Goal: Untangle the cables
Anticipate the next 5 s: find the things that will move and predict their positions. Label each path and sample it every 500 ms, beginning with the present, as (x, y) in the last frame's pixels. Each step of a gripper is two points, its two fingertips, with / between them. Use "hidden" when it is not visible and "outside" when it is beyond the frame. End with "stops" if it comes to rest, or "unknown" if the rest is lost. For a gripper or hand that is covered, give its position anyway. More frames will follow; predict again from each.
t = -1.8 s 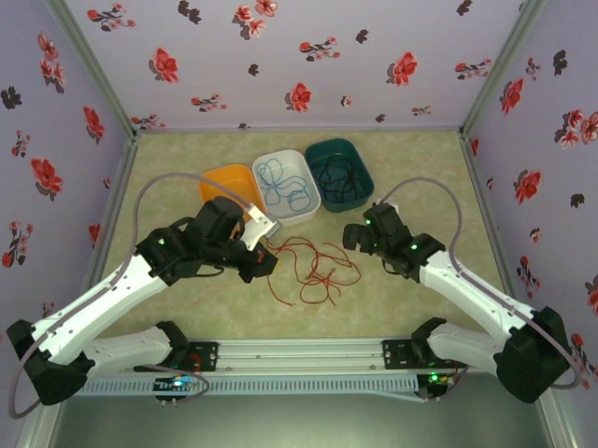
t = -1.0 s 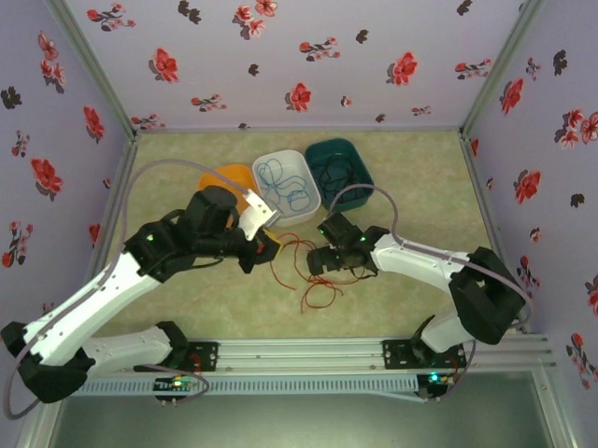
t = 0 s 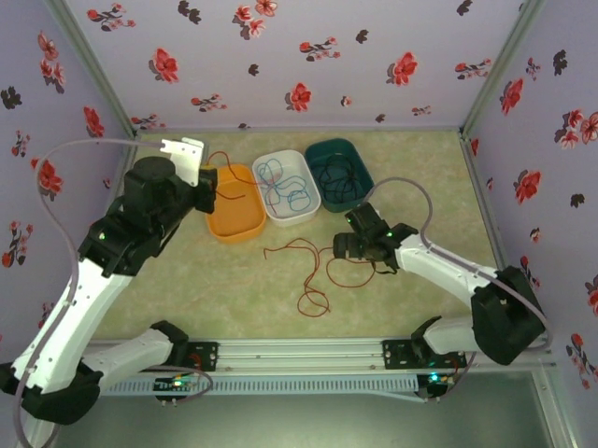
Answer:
red cable: (238, 181) (226, 181) (230, 189) (234, 198) (236, 200) stops
robot's left gripper: (211, 167)/(212, 167) (201, 169)/(201, 169) (208, 180)/(209, 180) (221, 196)/(222, 196) (225, 200)/(226, 200) (220, 201)/(226, 202) (208, 192)/(226, 195) (202, 186)/(230, 190) (196, 191)/(232, 191) (190, 195)/(226, 190) (191, 195)/(227, 190)
robot's right gripper: (342, 246)/(375, 247) (348, 230)/(382, 232) (350, 230)/(385, 232) (351, 229)/(386, 230) (351, 229)/(385, 230) (350, 229)/(385, 231) (349, 227)/(384, 229) (349, 227)/(383, 229) (336, 236)/(361, 235) (315, 252)/(330, 249) (314, 251)/(315, 251)

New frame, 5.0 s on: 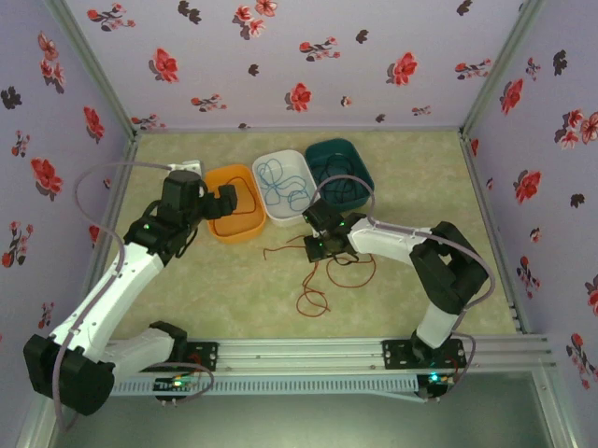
red cable: (310, 287) (307, 262) (312, 238) (322, 215) (343, 201) (354, 195) (363, 196) (365, 197) (360, 196) (354, 191) (322, 196)
red cable: (309, 250) (302, 247) stops
robot's left gripper: (191, 195)/(227, 190) (197, 196)/(233, 192) (220, 199)/(251, 200) (230, 201)/(260, 205) (248, 201)/(275, 212) (277, 208)/(300, 226) (304, 220)/(325, 234) (314, 233)/(335, 245) (328, 225)/(346, 237) (340, 224)/(342, 225) (316, 203)/(317, 204)
robot's right gripper: (314, 251)/(315, 251) (311, 231)/(311, 231) (320, 215)/(321, 215) (341, 198)/(341, 198) (358, 186)/(358, 186) (371, 184)/(371, 184) (382, 185)/(382, 185) (382, 187)/(382, 187) (378, 188)/(378, 188) (373, 187)/(373, 187) (333, 210)/(342, 213)

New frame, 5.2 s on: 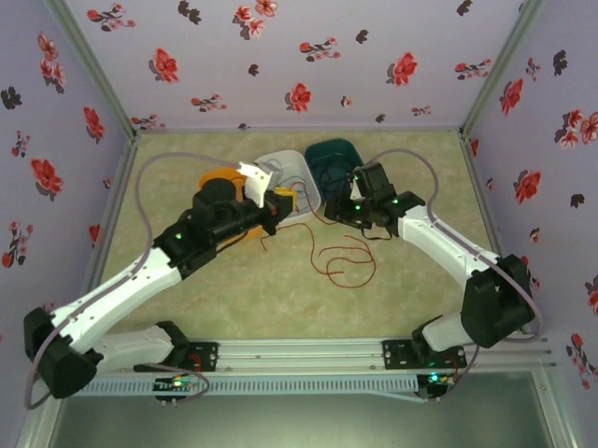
red cable: (306, 199) (268, 188) (242, 181) (236, 180) (236, 189) (237, 201) (235, 206) (233, 206) (231, 202) stops
robot's left gripper: (295, 193)/(296, 193) (237, 175)/(238, 175) (215, 182)/(216, 182) (206, 183)/(207, 183) (232, 192)/(233, 192) (253, 194)/(254, 194) (249, 204)/(250, 204) (244, 205)/(250, 205) (232, 185)/(254, 185) (216, 191)/(248, 189) (207, 203)/(239, 198)
robot's right gripper: (328, 212)/(340, 216) (343, 205)/(363, 210) (351, 201)/(376, 206) (349, 199)/(375, 205) (349, 201)/(376, 206) (351, 203)/(377, 209) (351, 203)/(377, 209) (351, 203)/(377, 209) (352, 203)/(377, 208) (363, 226)/(386, 231) (351, 256)/(372, 258)

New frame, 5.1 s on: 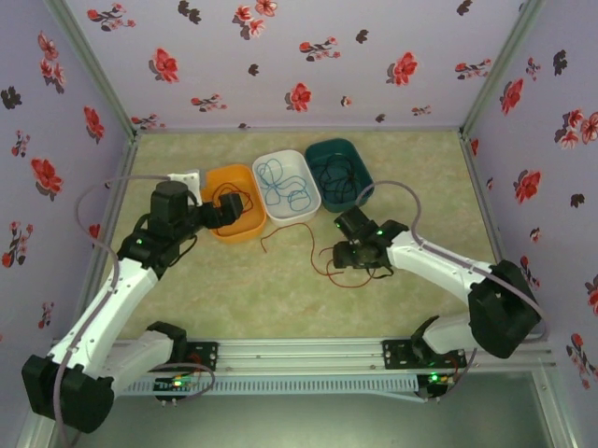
red cable: (300, 246) (300, 246) (300, 246) (300, 246) (300, 245) (300, 243) (300, 242) (307, 225) (287, 191) (261, 184) (239, 182)
robot's left gripper: (206, 202)/(237, 198) (196, 202)/(228, 196) (190, 205)/(223, 197) (189, 205)/(222, 198) (189, 205)/(222, 198) (188, 208)/(221, 199) (181, 210)/(213, 198) (173, 215)/(205, 201) (171, 217)/(203, 202) (164, 215)/(197, 200) (165, 216)/(197, 202)
robot's right gripper: (342, 259)/(363, 259) (313, 264)/(332, 255) (313, 271)/(330, 260) (316, 272)/(329, 261) (317, 272)/(323, 267) (317, 265)/(317, 265) (316, 253)/(316, 253) (319, 235)/(319, 235) (302, 206)/(302, 206) (267, 184)/(268, 184) (240, 185)/(240, 185)

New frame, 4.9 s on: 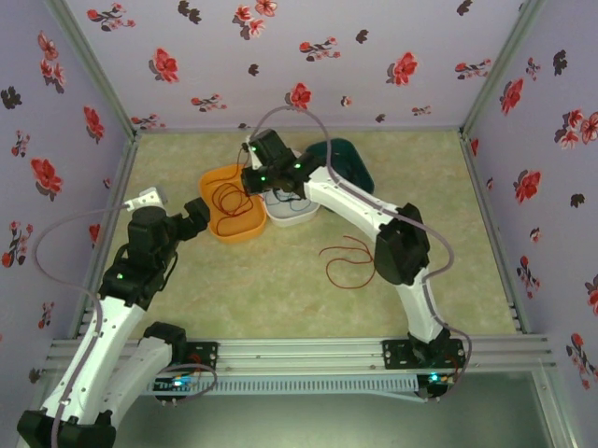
red cable: (240, 178) (233, 198) (232, 202) stops
red cable: (351, 262) (351, 262) (351, 262) (351, 262) (351, 262) (351, 262) (352, 264) (354, 266) (355, 268) (353, 255) (348, 233)
robot's left gripper: (165, 216)/(197, 201) (165, 217)/(197, 202) (170, 218)/(202, 204) (178, 216)/(210, 203) (243, 212)/(274, 214) (309, 225)/(327, 239) (318, 241)/(329, 252) (320, 250)/(323, 253) (321, 252)/(322, 252) (324, 217)/(325, 218) (299, 204)/(300, 204)
robot's right gripper: (246, 182)/(246, 182) (236, 200)/(236, 200) (234, 213)/(236, 213) (240, 208)/(254, 205) (318, 210)/(333, 212) (369, 240)/(385, 244) (380, 258)/(396, 264) (375, 267)/(387, 272) (372, 269)/(381, 272) (378, 271)/(381, 272) (374, 252)/(377, 253)

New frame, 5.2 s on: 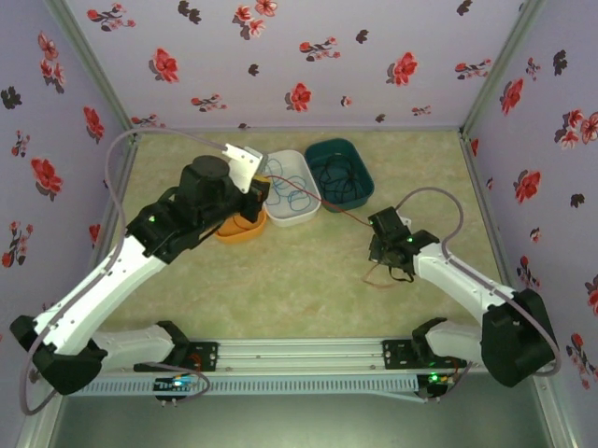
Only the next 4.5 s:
red cable: (346, 222) (328, 200) (316, 176) (306, 165) (294, 161) (285, 162) (282, 164) (278, 166) (267, 174) (255, 183)
robot's left gripper: (267, 180)/(267, 181) (242, 178)/(242, 178) (250, 209)/(251, 209) (289, 216)/(290, 217) (285, 212)/(292, 218) (274, 206)/(274, 206) (273, 207)/(279, 213) (268, 200)/(269, 200) (246, 191)/(247, 191) (231, 191)/(232, 191)
robot's right gripper: (382, 251)/(386, 252) (376, 242)/(376, 242) (337, 201)/(337, 201) (301, 185)/(301, 185) (289, 183)/(290, 183) (281, 185)/(281, 185) (273, 178)/(273, 179) (267, 180)/(267, 180) (268, 184)/(280, 190) (272, 180)/(284, 182)

